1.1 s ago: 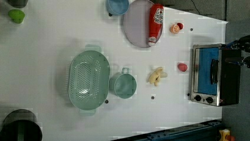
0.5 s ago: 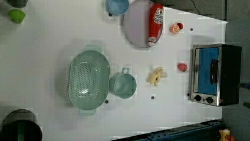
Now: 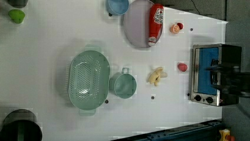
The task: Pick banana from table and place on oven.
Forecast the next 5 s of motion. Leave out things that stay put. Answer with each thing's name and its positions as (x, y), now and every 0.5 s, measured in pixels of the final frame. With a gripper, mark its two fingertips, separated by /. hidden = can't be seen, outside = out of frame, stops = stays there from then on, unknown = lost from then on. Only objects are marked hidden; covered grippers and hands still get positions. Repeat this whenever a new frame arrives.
peeled toy banana: (157, 76) (157, 76) (157, 76) (158, 76) (158, 76) (179, 69) (201, 62) hidden (246, 78) (237, 81) (234, 82)
black two-finger gripper: (205, 69)/(211, 86) (170, 78)/(179, 91) (163, 77)/(171, 87) (157, 76)/(163, 84) (152, 75)/(158, 80) (171, 68)/(179, 75) (191, 62)/(201, 69) outside outside (233, 75)/(241, 85) (235, 65)/(244, 78)

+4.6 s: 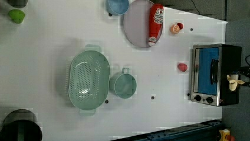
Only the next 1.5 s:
black two-finger gripper: (231, 73)/(239, 85) (236, 62)/(245, 76) (241, 60)/(249, 74) (234, 68)/(241, 86)

